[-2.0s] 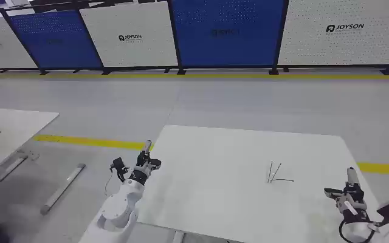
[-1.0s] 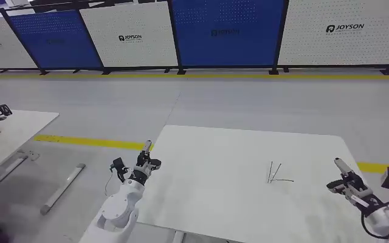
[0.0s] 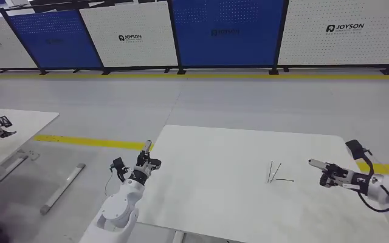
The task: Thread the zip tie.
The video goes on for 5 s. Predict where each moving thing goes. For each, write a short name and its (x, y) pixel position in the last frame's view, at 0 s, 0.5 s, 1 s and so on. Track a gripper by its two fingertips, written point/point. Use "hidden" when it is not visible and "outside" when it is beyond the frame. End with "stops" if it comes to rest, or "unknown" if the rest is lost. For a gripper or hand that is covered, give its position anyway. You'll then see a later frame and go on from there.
robot's right gripper: (310, 161)/(320, 178) (304, 165)/(316, 181) (294, 168)/(305, 182) (293, 169)/(304, 182) (283, 171)/(293, 185) (283, 171)/(292, 185) (289, 171)/(296, 188) (287, 170)/(295, 189) (284, 173)/(289, 184) (285, 174)/(290, 185) (284, 177)/(288, 184)

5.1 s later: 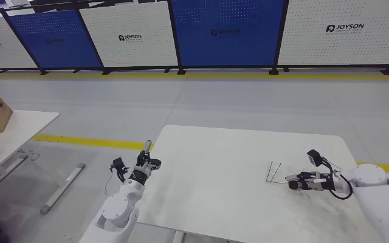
black zip tie: (279, 183) (279, 183) (279, 182) (278, 181) (280, 179) (284, 177) (288, 174) (283, 168) (271, 151) (272, 143) (269, 135)
robot's right gripper: (284, 178)/(288, 184) (285, 179)/(288, 184) (285, 180)/(288, 184) (287, 182)/(287, 182) (291, 182)/(291, 182) (292, 181)/(292, 182) (298, 177)/(298, 177) (295, 168)/(295, 168) (281, 155)/(281, 155) (280, 146)/(280, 146) (277, 141)/(277, 141)

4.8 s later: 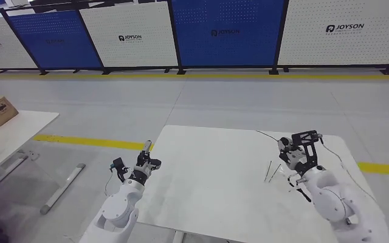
black zip tie: (269, 135) (269, 135) (269, 135) (260, 137) (252, 138) (244, 140) (241, 149) (239, 156) (239, 157) (238, 157) (236, 158)
robot's left gripper: (156, 160)/(148, 139) (174, 170)/(175, 148) (181, 175)/(187, 153) (199, 174)/(202, 150) stops
robot's right gripper: (277, 141)/(278, 141) (277, 141)/(277, 141) (277, 141)/(277, 141) (277, 141)/(277, 141) (259, 140)/(259, 140) (253, 144)/(253, 144) (250, 153)/(250, 153) (248, 157)/(248, 157) (248, 159)/(249, 159) (248, 159)/(249, 159) (243, 161)/(243, 161)

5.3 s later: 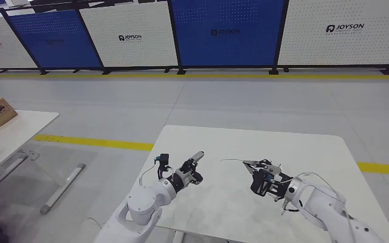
black zip tie: (233, 159) (232, 160) (230, 160) (228, 161) (225, 162) stops
robot's left gripper: (198, 174)/(202, 150) (199, 174)/(202, 150) (201, 173)/(204, 149) (218, 178)/(222, 153) (225, 177)/(222, 147) (221, 173)/(217, 144) (223, 173)/(219, 143) (226, 166)/(224, 154) (226, 161)/(226, 161) stops
robot's right gripper: (242, 161)/(243, 161) (240, 161)/(240, 161) (239, 162)/(239, 162) (239, 163)/(239, 162) (233, 164)/(233, 163) (233, 163)/(233, 163) (233, 163)/(233, 163) (233, 163)/(233, 163) (233, 163)/(233, 163) (233, 164)/(233, 163) (232, 180)/(238, 154)

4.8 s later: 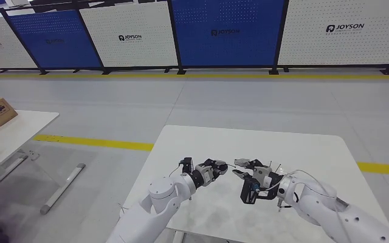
black zip tie: (224, 163) (222, 162) (220, 161) (219, 161) (217, 159) (216, 157) (217, 158) (221, 159) (223, 160) (226, 162) (227, 164)
robot's left gripper: (225, 161)/(225, 160) (222, 159)/(222, 159) (221, 157)/(221, 157) (220, 159)/(220, 159) (218, 155)/(218, 155) (217, 154)/(217, 153) (218, 154)/(218, 154) (221, 155)/(221, 155) (224, 156)/(224, 156) (226, 158)/(226, 157) (228, 160)/(228, 160)
robot's right gripper: (232, 169)/(235, 160) (240, 186)/(252, 149) (237, 190)/(252, 153) (236, 177)/(254, 152) (232, 174)/(247, 160) (243, 170)/(255, 164) (241, 175)/(250, 172) (242, 172)/(250, 175) (240, 169)/(245, 172) (241, 168)/(246, 172) (238, 169)/(240, 172)

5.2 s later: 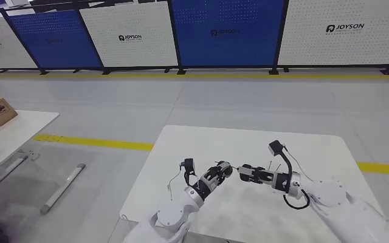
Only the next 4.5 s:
robot's left gripper: (229, 161)/(229, 161) (229, 161)/(229, 161) (229, 161)/(229, 161) (225, 166)/(226, 153) (229, 175)/(231, 158) (229, 174)/(229, 155) (231, 168)/(231, 154) (232, 166)/(233, 160) (234, 167)/(234, 160) (233, 163)/(233, 160)

